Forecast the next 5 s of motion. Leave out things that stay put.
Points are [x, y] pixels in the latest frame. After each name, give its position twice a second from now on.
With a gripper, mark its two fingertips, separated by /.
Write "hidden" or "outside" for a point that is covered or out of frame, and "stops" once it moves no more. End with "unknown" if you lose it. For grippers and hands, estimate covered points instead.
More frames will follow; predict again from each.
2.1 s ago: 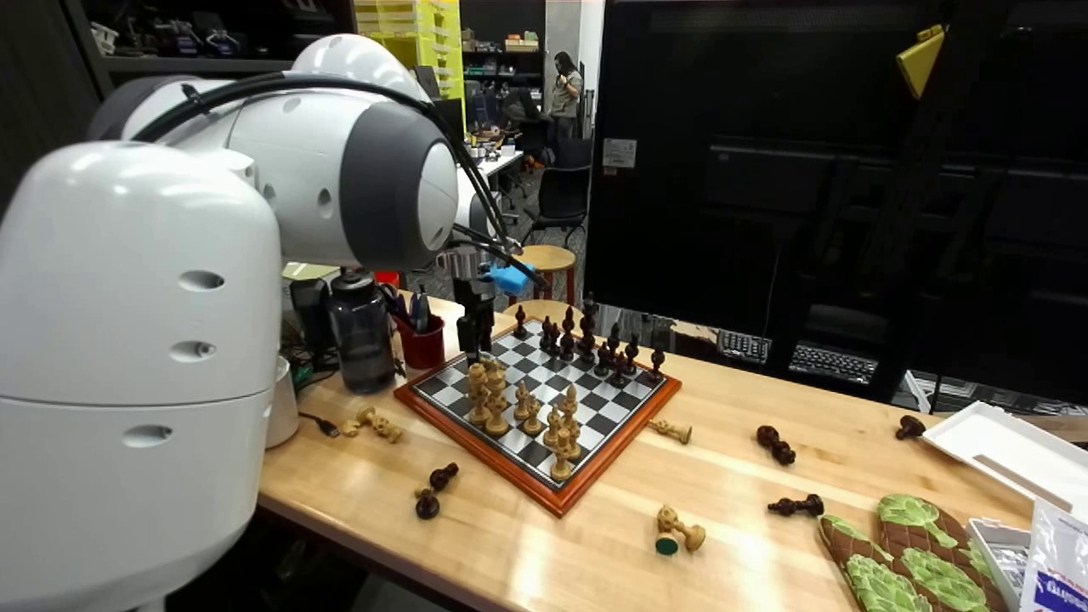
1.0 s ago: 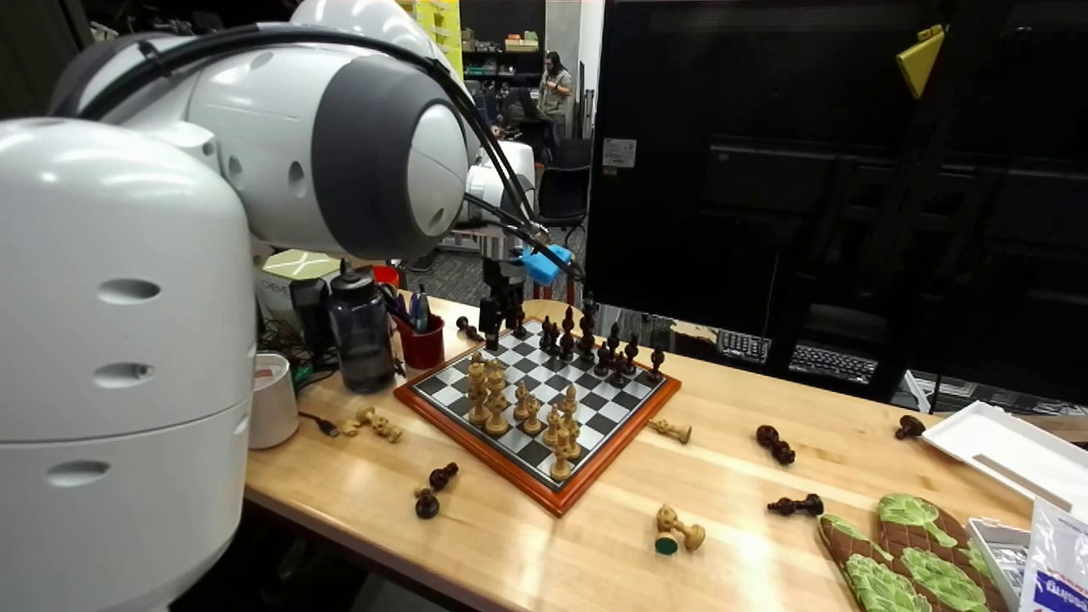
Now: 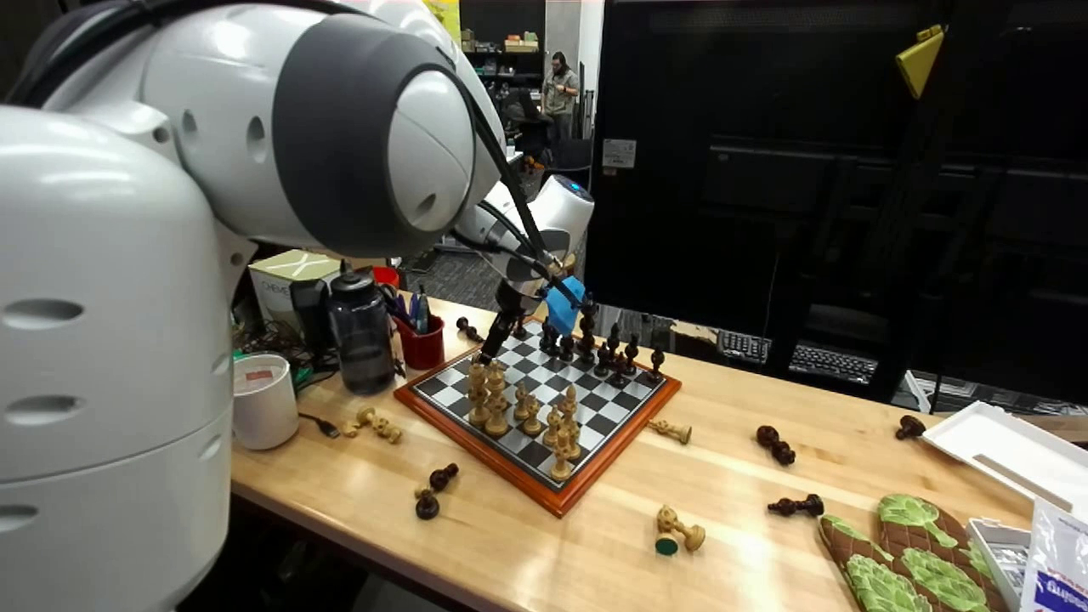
light wooden chess piece: [488, 374] [488, 374] [488, 374] [488, 374] [486, 373] [478, 371] [471, 364] [484, 356] [505, 352] [525, 356] [534, 361]
gripper: [498, 335]/[484, 362] [498, 338]/[483, 366] [499, 344]/[483, 372] [497, 350]/[481, 378] [490, 362]/[480, 379] [484, 367]/[480, 374] [483, 364]/[480, 371] [497, 351]/[494, 357] [517, 342]/[515, 348] [537, 344]/[534, 350] [544, 351]/[541, 358]

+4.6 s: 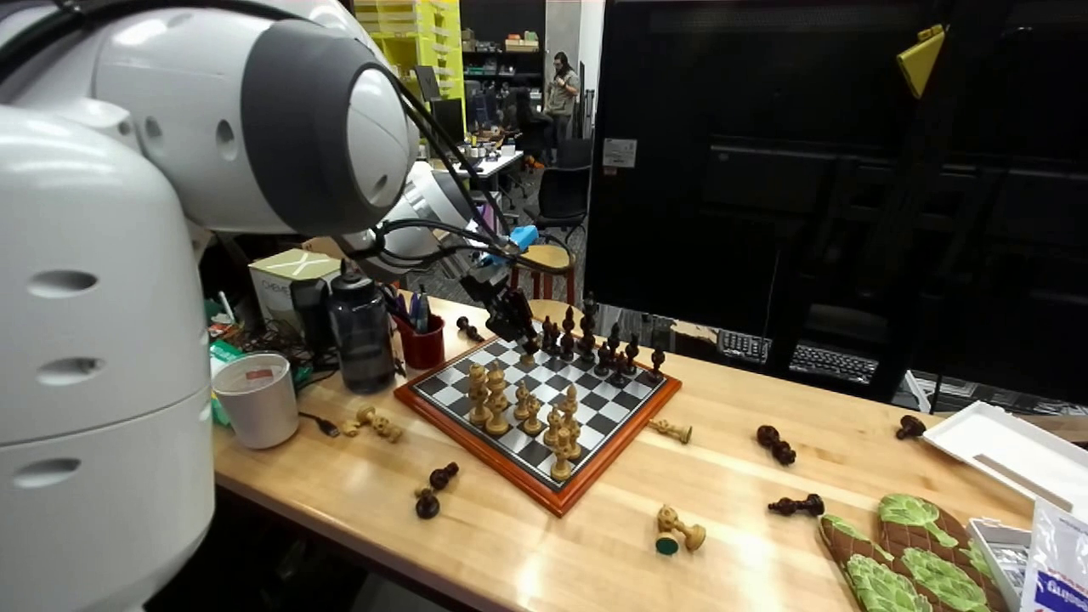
light wooden chess piece: [529, 357] [535, 362] [541, 367] stops

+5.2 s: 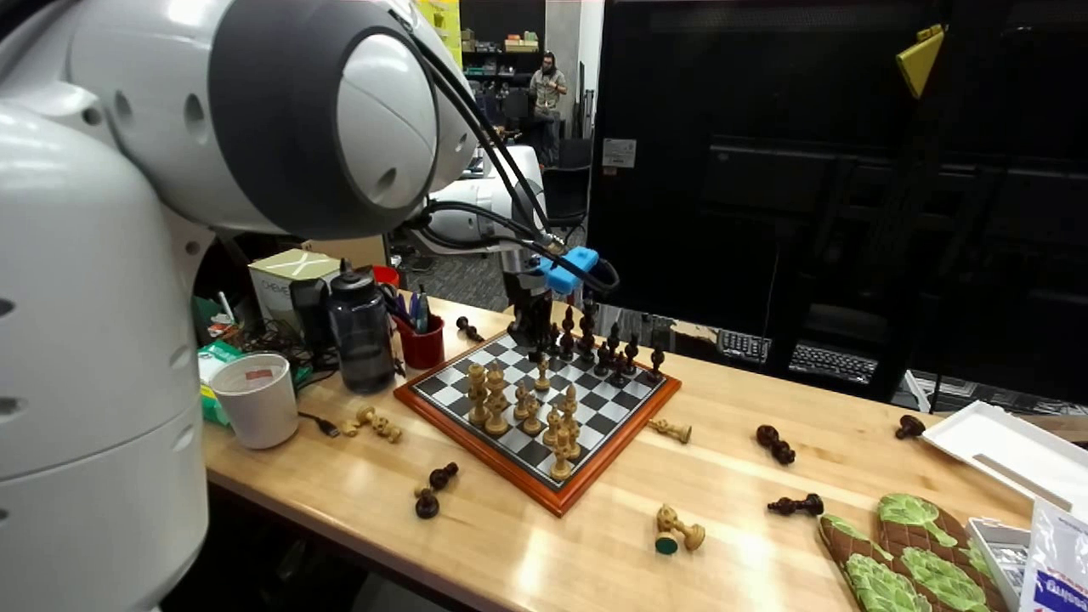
light wooden chess piece: [542, 376] [542, 376] [542, 376] [542, 376] [542, 376] [542, 376] [542, 376] [541, 375] [532, 369] [514, 360] [492, 358]
gripper: [539, 359]/[537, 362] [537, 353]/[533, 358] [536, 353]/[536, 353] [541, 347]/[535, 356] [553, 339]/[536, 360] [554, 342]/[535, 366] [552, 354]/[537, 373] [547, 363]/[543, 368] [538, 356]/[536, 359] [520, 345]/[517, 348] [496, 346]/[494, 349]

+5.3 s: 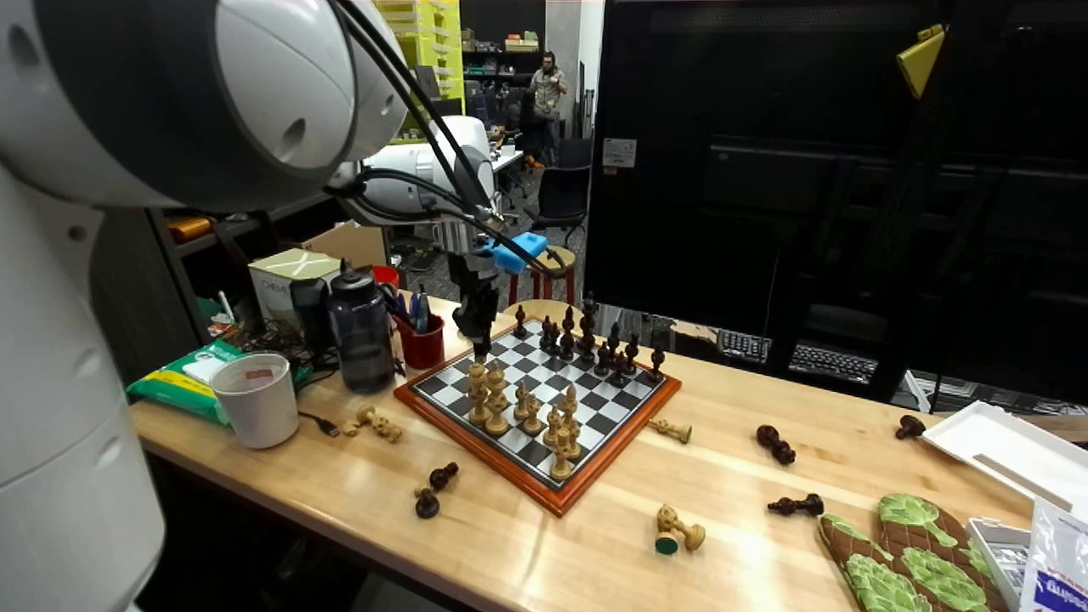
gripper: [486, 352]/[483, 355] [481, 361]/[478, 364] [480, 363]/[478, 366] [480, 363]/[478, 367] [478, 366]/[476, 369] [479, 365]/[474, 372] [483, 356]/[469, 375] [484, 347]/[465, 371] [482, 339]/[466, 361] [471, 327]/[465, 349] [470, 311]/[453, 333]

